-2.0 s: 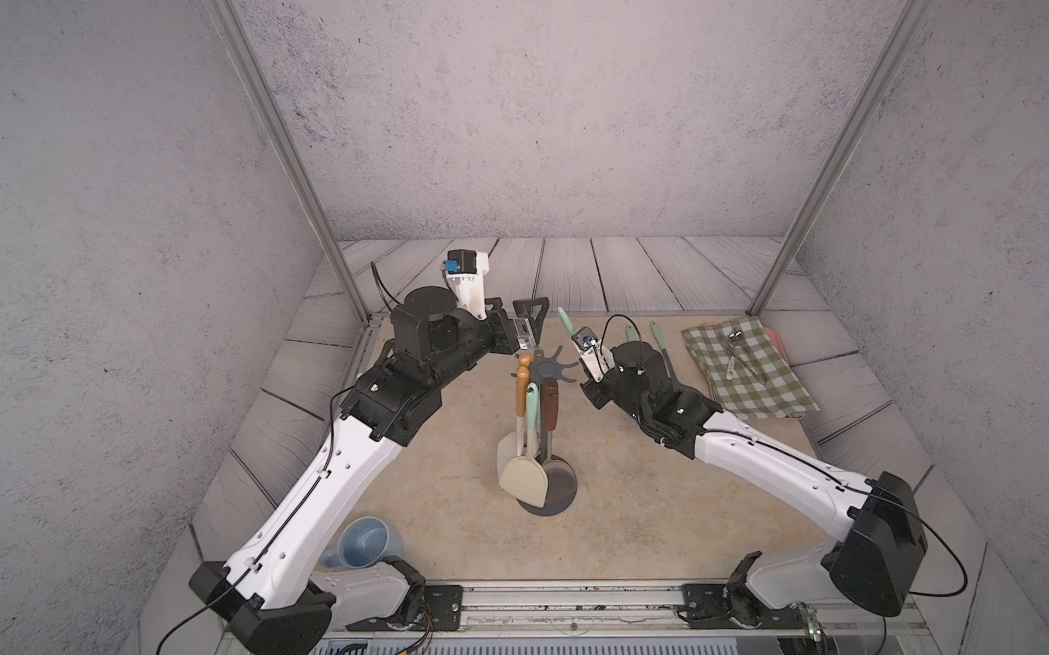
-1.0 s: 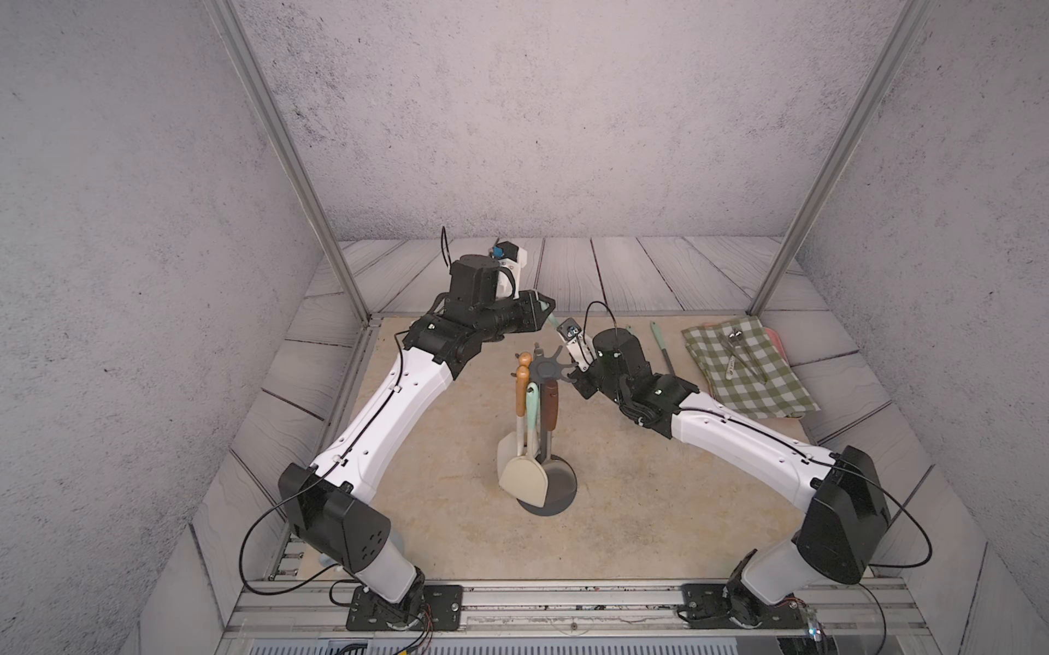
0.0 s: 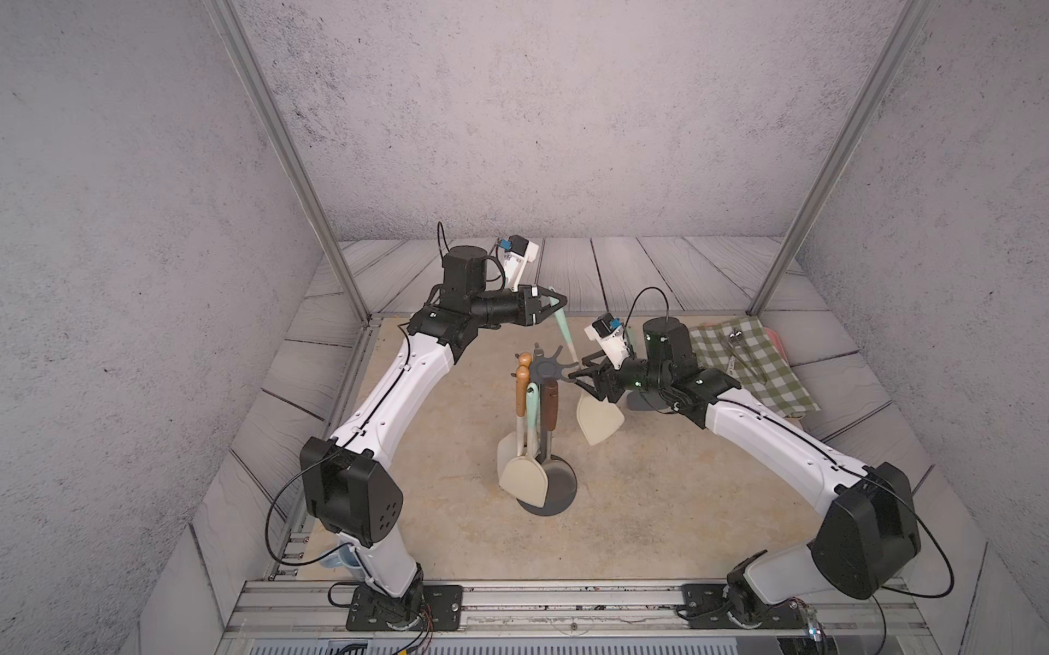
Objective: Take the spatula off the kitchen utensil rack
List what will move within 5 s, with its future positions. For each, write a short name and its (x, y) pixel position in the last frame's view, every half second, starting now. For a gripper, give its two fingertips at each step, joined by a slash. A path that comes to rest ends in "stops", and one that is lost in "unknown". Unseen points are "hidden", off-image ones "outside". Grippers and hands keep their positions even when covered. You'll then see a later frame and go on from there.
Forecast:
cream spatula with mint handle: (585, 383) (588, 383) (601, 385) (605, 377) stops
robot's left gripper: (562, 299)/(566, 300) (559, 297)/(569, 298) (470, 346)/(510, 342) (446, 421)/(483, 409) (448, 413)/(484, 400) (449, 408)/(484, 397) (451, 408)/(486, 397) (451, 407)/(486, 396) (451, 406)/(486, 395) (447, 403)/(482, 395) (442, 402)/(476, 398)
robot's right gripper: (569, 377)/(582, 362) (572, 372)/(575, 369) (589, 377)/(592, 375) (594, 368)/(598, 367) (593, 356)/(596, 356) (593, 366)/(596, 367) (593, 371)/(596, 371) (592, 370)/(599, 371) (589, 369)/(602, 370) (593, 351)/(616, 353) (615, 358)/(651, 361)

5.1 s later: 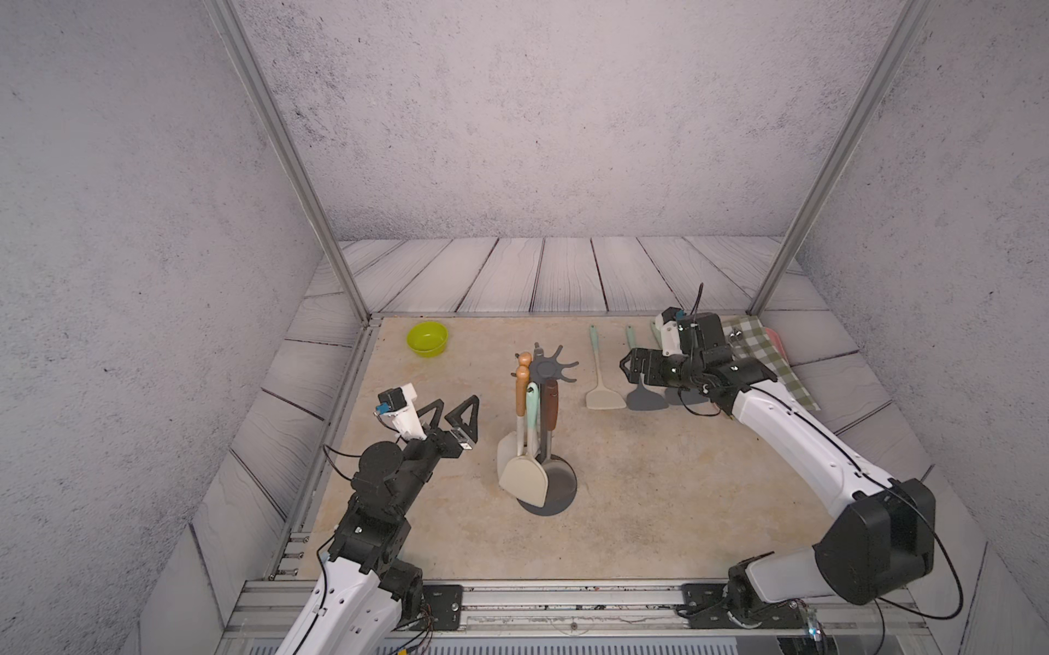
robot's left gripper: (442, 402)/(477, 398) (441, 419)/(478, 416) (447, 418)/(484, 415) (458, 421)/(494, 418) (457, 418)/(494, 416) (458, 418)/(494, 416) (460, 420)/(496, 418) (461, 420)/(497, 418) (461, 419)/(497, 418) (461, 418)/(496, 417) (459, 411)/(494, 413)
robot's right gripper: (621, 364)/(659, 368) (617, 386)/(645, 384) (589, 417)/(609, 399) (576, 434)/(588, 413) (557, 461)/(563, 439) (549, 460)/(555, 442) (542, 460)/(547, 447) (540, 454)/(544, 445) (541, 455)/(542, 451) (546, 456)/(547, 451) (555, 457)/(557, 453)

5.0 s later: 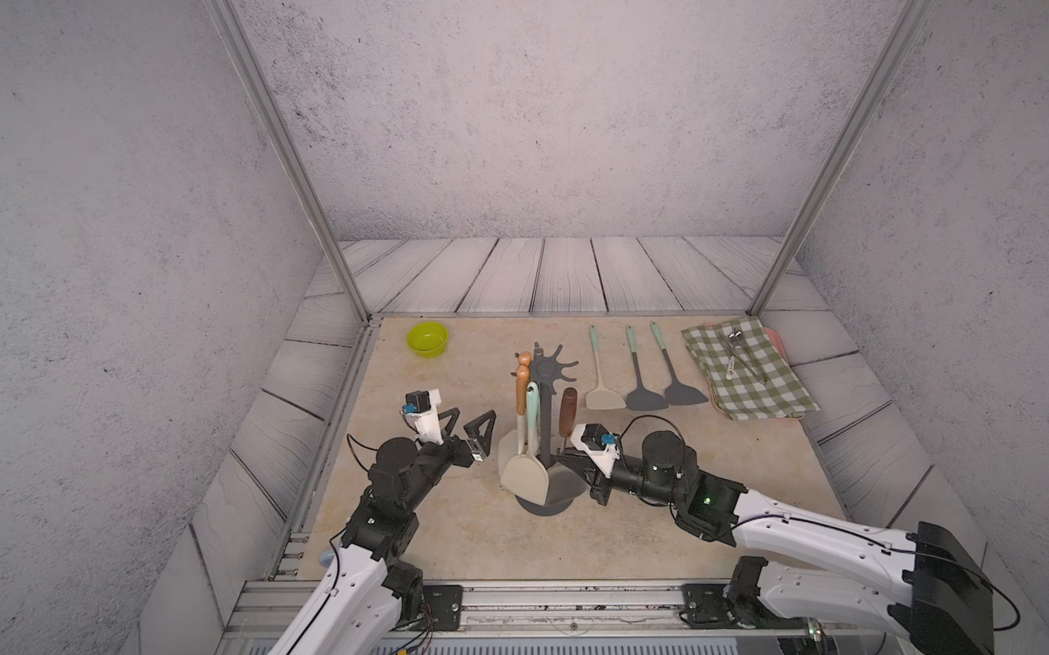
steel spatula with dark wooden handle: (564, 445) (578, 435) (593, 425) (593, 381) (581, 345) (573, 338) (566, 352) (564, 359) (564, 366) (570, 373) (570, 372)
robot's right gripper: (556, 457)/(558, 452) (572, 444)/(574, 440) (589, 430)/(592, 427) (588, 388)/(592, 386) (576, 351)/(579, 349) (564, 345)/(567, 344) (558, 357)/(560, 356) (558, 361)/(561, 361) (560, 369)/(563, 370) stops

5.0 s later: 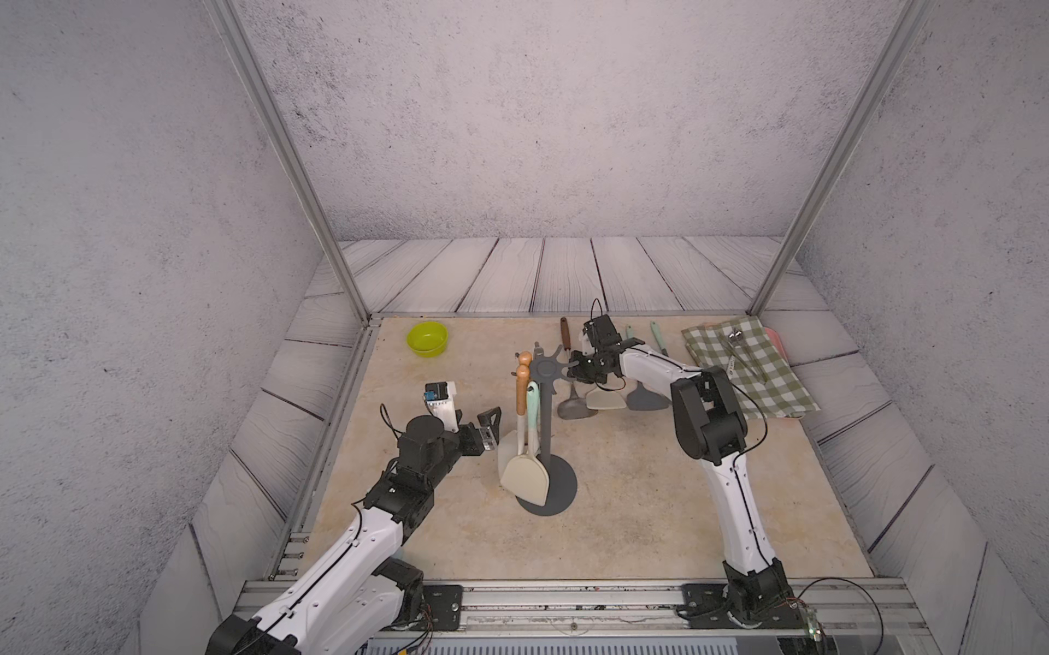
robot's left gripper: (462, 413)/(499, 410) (463, 412)/(500, 411) (462, 409)/(498, 410) (460, 410)/(494, 420) (469, 414)/(504, 420) (470, 412)/(500, 421) (501, 448)/(524, 459) (509, 454)/(529, 465) (518, 443)/(539, 455) (529, 437)/(540, 444) (529, 443)/(535, 446)
robot's right gripper: (566, 374)/(568, 375) (564, 375)/(571, 376) (567, 360)/(581, 363) (603, 363)/(625, 361) (604, 417)/(621, 408) (598, 419)/(614, 408) (604, 418)/(622, 408) (606, 426)/(620, 416) (604, 437)/(619, 427) stops

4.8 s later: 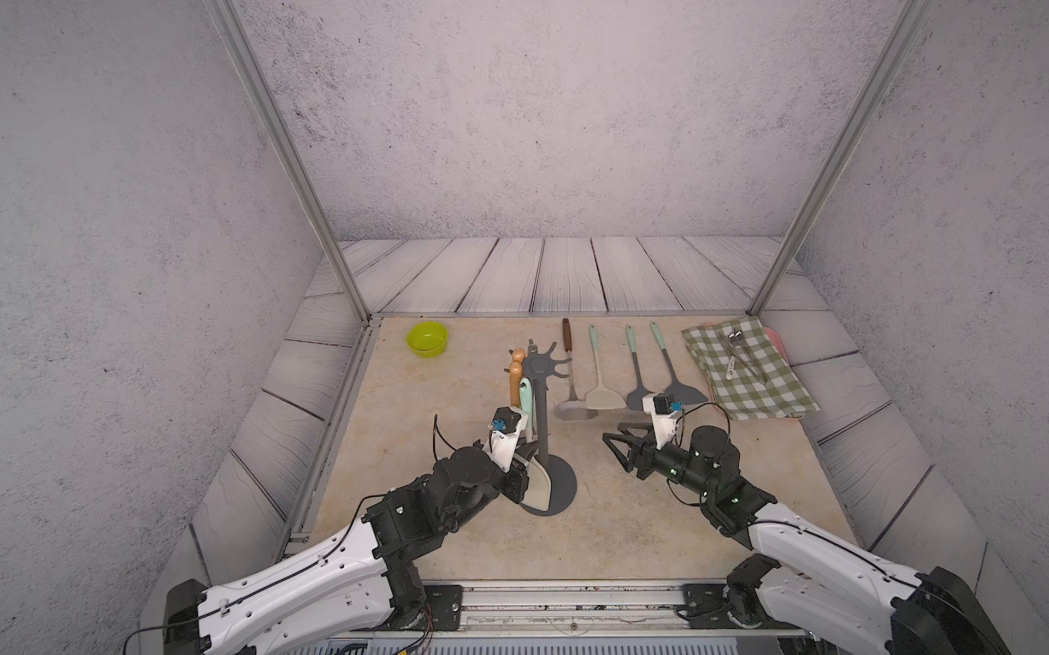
cream spatula with mint handle: (528, 457) (518, 468) (505, 479) (490, 492) (477, 502) (468, 504) (475, 502) (491, 496) (510, 488) (522, 485) (534, 488)
robot's left gripper: (531, 440)/(537, 444) (524, 450)/(529, 454) (512, 462)/(517, 466) (503, 475)/(507, 479) (492, 473)/(497, 477) (486, 472)/(490, 477) (497, 470)/(501, 475) (506, 470)/(510, 474) (519, 468)/(523, 471) (528, 464)/(531, 467) (540, 470)/(543, 474)
robot's right gripper: (603, 437)/(618, 427) (603, 437)/(618, 427) (602, 438)/(617, 429) (601, 439)/(616, 429) (600, 440)/(614, 430) (613, 436)/(619, 419) (564, 448)/(570, 433) (513, 446)/(526, 430) (507, 434)/(522, 420) (509, 432)/(512, 428) (523, 442)/(527, 437)

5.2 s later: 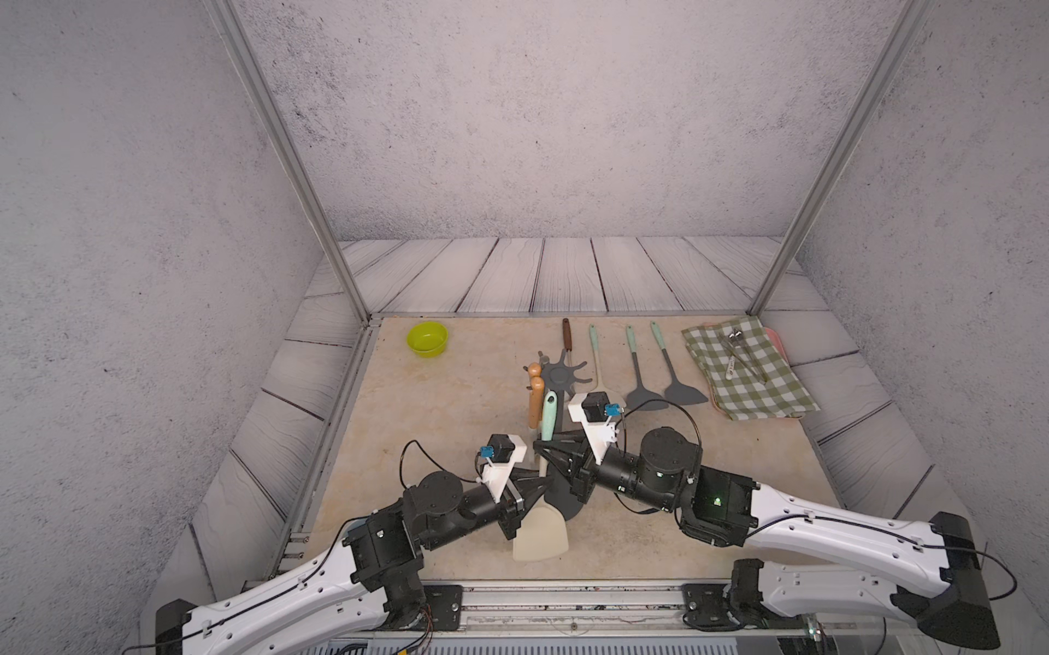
cream spatula with mint handle: (543, 491) (525, 490) (483, 471) (457, 400) (469, 361) (505, 347) (527, 354) (540, 367) (536, 371) stops
robot's left gripper: (549, 474)/(552, 478) (541, 480)/(544, 486) (485, 451)/(490, 455) (458, 384)/(464, 385) (469, 348)/(473, 347) (515, 329)/(517, 329) (538, 348)/(540, 348) (549, 359)/(551, 359) (545, 365)/(547, 364) (533, 368)/(546, 365) (511, 357)/(537, 352)
robot's right gripper: (534, 447)/(537, 442) (536, 454)/(539, 448) (551, 466)/(566, 431) (588, 467)/(613, 435) (608, 448)/(641, 427) (619, 441)/(653, 428) stops

